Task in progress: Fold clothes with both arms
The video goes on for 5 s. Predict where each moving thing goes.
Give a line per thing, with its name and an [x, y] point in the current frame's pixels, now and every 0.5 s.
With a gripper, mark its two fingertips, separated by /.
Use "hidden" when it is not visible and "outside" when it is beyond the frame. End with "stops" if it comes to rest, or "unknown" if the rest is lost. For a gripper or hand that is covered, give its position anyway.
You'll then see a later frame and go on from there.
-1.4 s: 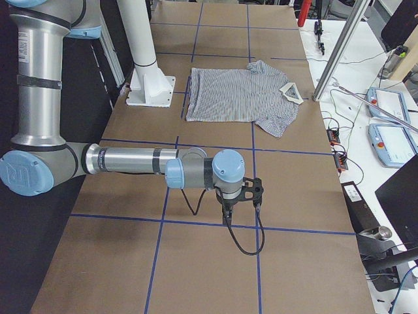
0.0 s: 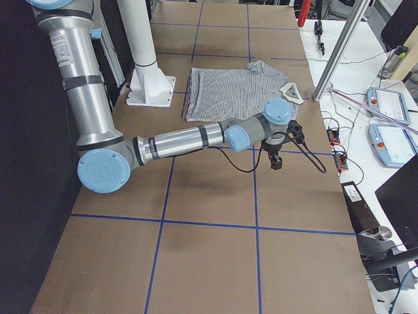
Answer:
robot's left gripper: outside/[252, 1] outside/[257, 4] [267, 1]/[261, 7] stops
robot's right gripper: [265, 149]/[273, 168] [276, 134]/[284, 150] [275, 126]/[281, 140] [275, 126]/[279, 139] [275, 127]/[279, 140] [275, 130]/[279, 141] [277, 133]/[278, 137] [279, 130]/[279, 130] [278, 132]/[278, 133] [277, 131]/[280, 139] [277, 133]/[280, 140]

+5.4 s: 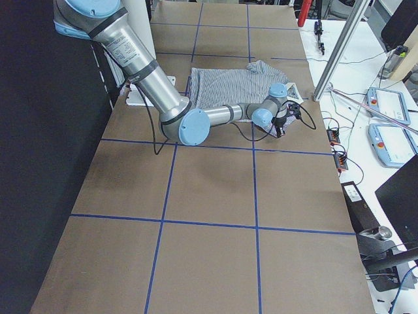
robot's left gripper: [266, 1]/[260, 6] [265, 1]/[260, 6] [264, 2]/[260, 6] [264, 2]/[260, 6] [263, 1]/[259, 6] [264, 9]/[261, 13] [263, 34]/[265, 38] [259, 50]/[263, 56] [257, 57]/[261, 64] [259, 59]/[262, 65] [260, 62]/[261, 63]
robot's right gripper: [279, 136]/[279, 137] [279, 130]/[279, 130] [273, 114]/[273, 114] [275, 101]/[275, 101] [274, 99]/[274, 100] [268, 88]/[271, 96] [262, 83]/[264, 93] [263, 95]/[265, 107] [263, 98]/[265, 110] stops

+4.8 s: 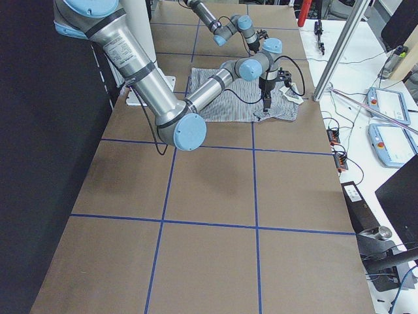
robot's left gripper: [260, 60]/[262, 64] [261, 61]/[261, 61] [262, 58]/[262, 58] [268, 68]/[268, 68] [269, 76]/[270, 77] [265, 72]/[269, 77] [248, 59]/[250, 65] [236, 44]/[236, 49] stops
robot's right gripper: [262, 100]/[265, 111] [263, 101]/[265, 113] [263, 101]/[265, 113] [262, 103]/[265, 116] [262, 104]/[265, 117] [259, 103]/[261, 116] [235, 107]/[234, 120] [205, 107]/[204, 119] [197, 112]/[195, 124] [194, 115]/[192, 126] [190, 114]/[188, 124]

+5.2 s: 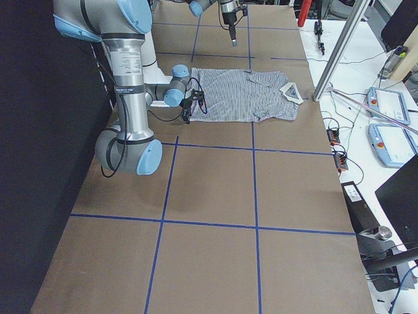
robot's left gripper: [235, 42]/[235, 47] [235, 42]/[235, 47] [234, 43]/[235, 48] [213, 56]/[216, 62] [198, 63]/[203, 69] [192, 66]/[197, 72] [192, 67]/[197, 74] [192, 68]/[196, 74] [193, 71]/[195, 74] [192, 73]/[192, 73] [191, 70]/[191, 70]
robot's right gripper: [190, 114]/[188, 124] [188, 117]/[188, 119] [189, 117]/[189, 118] [191, 115]/[191, 115] [193, 111]/[193, 111] [193, 110]/[193, 111] [194, 110]/[194, 111] stops

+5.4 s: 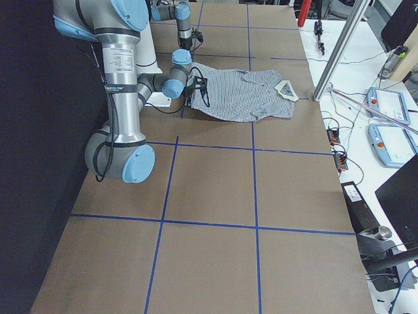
striped polo shirt: [239, 93] [230, 92] [226, 92] [233, 94] [240, 96] [244, 96] [246, 95] stops
robot's left gripper: [189, 66]/[189, 66] [181, 57]/[181, 58] [180, 54]/[180, 54] [198, 54]/[198, 54] [216, 53]/[216, 53] [236, 54]/[236, 54] [245, 61]/[246, 62] [251, 64]/[251, 64] [253, 65]/[253, 66] [254, 68]/[254, 68] [255, 68]/[255, 68]
robot's right gripper: [189, 106]/[189, 106] [173, 97]/[173, 98] [177, 96]/[176, 96] [206, 91]/[206, 92] [230, 98]/[230, 98] [250, 102]/[250, 103] [267, 107]/[267, 107] [273, 109]/[273, 110] stops

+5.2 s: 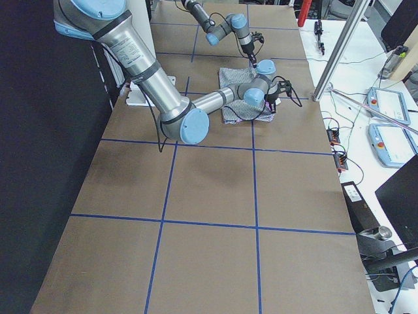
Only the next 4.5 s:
striped polo shirt: [248, 95] [248, 95] [248, 95] [248, 96] [248, 96] [248, 96] [248, 96] [237, 102] [224, 108] [210, 113]
robot's left gripper: [255, 68]/[255, 68] [257, 62]/[260, 66] [258, 56]/[263, 62] [257, 53]/[261, 58] [256, 52]/[261, 57] [256, 52]/[261, 57] [256, 51]/[261, 56] [256, 51]/[261, 56] [255, 50]/[259, 54] [251, 48]/[255, 53]
robot's right gripper: [273, 112]/[274, 113] [271, 109]/[272, 118] [258, 108]/[258, 122] [239, 109]/[236, 122] [232, 113]/[229, 125] [229, 114]/[226, 125] [227, 120]/[226, 122] [223, 119]/[223, 119] [195, 123]/[195, 124] [167, 125]/[166, 126]

